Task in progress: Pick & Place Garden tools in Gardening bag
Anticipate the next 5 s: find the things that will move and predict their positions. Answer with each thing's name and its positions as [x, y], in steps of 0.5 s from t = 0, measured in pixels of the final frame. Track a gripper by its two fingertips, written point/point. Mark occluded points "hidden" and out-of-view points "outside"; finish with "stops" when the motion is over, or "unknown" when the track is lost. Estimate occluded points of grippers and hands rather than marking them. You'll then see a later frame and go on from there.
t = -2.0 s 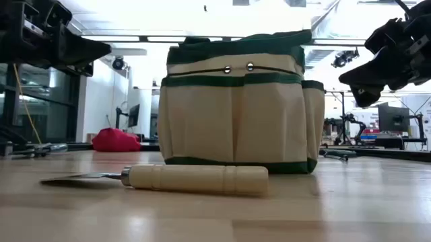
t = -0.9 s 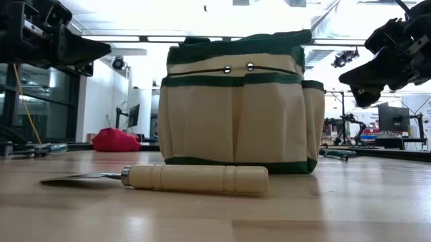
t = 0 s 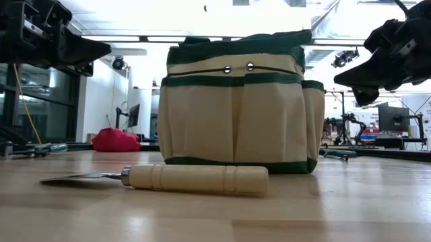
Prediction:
robot's right gripper: [335, 83]/[335, 83] [331, 84]/[331, 84] [330, 79]/[330, 79] [326, 35]/[326, 35] [323, 63]/[323, 63] [323, 85]/[324, 85] [332, 118]/[337, 119] [334, 148]/[349, 146] [337, 155]/[351, 155] [337, 156]/[353, 155] [339, 161]/[354, 160]

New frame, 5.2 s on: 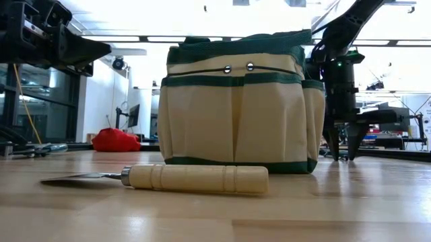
green-handled pruning shears: [336, 154] [336, 154] [336, 153] [335, 149] [331, 134] [312, 108] [320, 82] [308, 46] [320, 26] [328, 10] [323, 6]
robot's right gripper: [340, 161]/[351, 160] [345, 161]/[345, 161] [335, 141]/[335, 141] [330, 106]/[330, 106] [327, 75]/[328, 75] [321, 30]/[322, 31] outside outside outside outside outside

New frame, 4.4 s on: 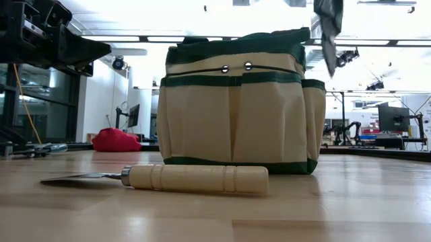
green-handled pruning shears: [329, 11] [324, 6] [319, 2] [310, 15] [302, 17] [310, 27] [311, 30] [314, 33] [317, 37] [316, 44] [313, 51]

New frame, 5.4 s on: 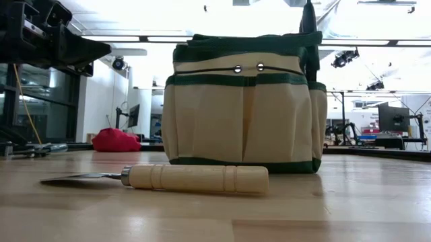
green-handled pruning shears: [310, 57] [310, 72] [312, 79] stops
robot's right gripper: outside outside outside [300, 7]/[300, 7] [295, 16]/[295, 16] [293, 5]/[293, 9] outside/[296, 3] outside outside outside outside

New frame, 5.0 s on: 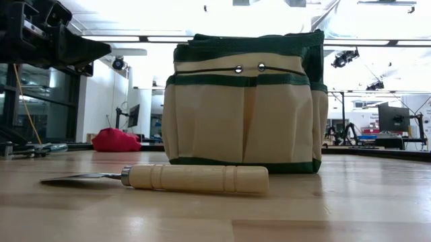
wooden-handled trowel: [165, 179] [165, 179] [165, 179] [165, 179] [165, 179] [165, 179] [165, 179] [165, 179] [166, 179] [161, 181] [187, 93]
robot's left gripper: [109, 53]/[109, 53] [106, 50]/[106, 50] [100, 29]/[98, 27] [114, 27]/[110, 22] [90, 23]/[82, 18] [74, 50]/[61, 44] [134, 81]/[81, 69] [150, 145]/[108, 156] [153, 170]/[114, 183] [126, 194]/[103, 201] [124, 154]/[114, 153]

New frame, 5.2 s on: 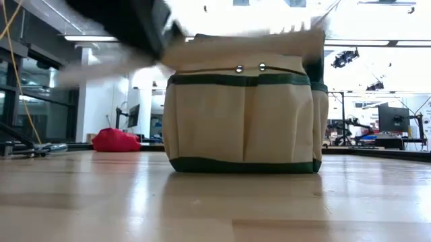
robot's left gripper: [165, 62]/[157, 55] outside outside outside outside outside outside outside outside outside outside

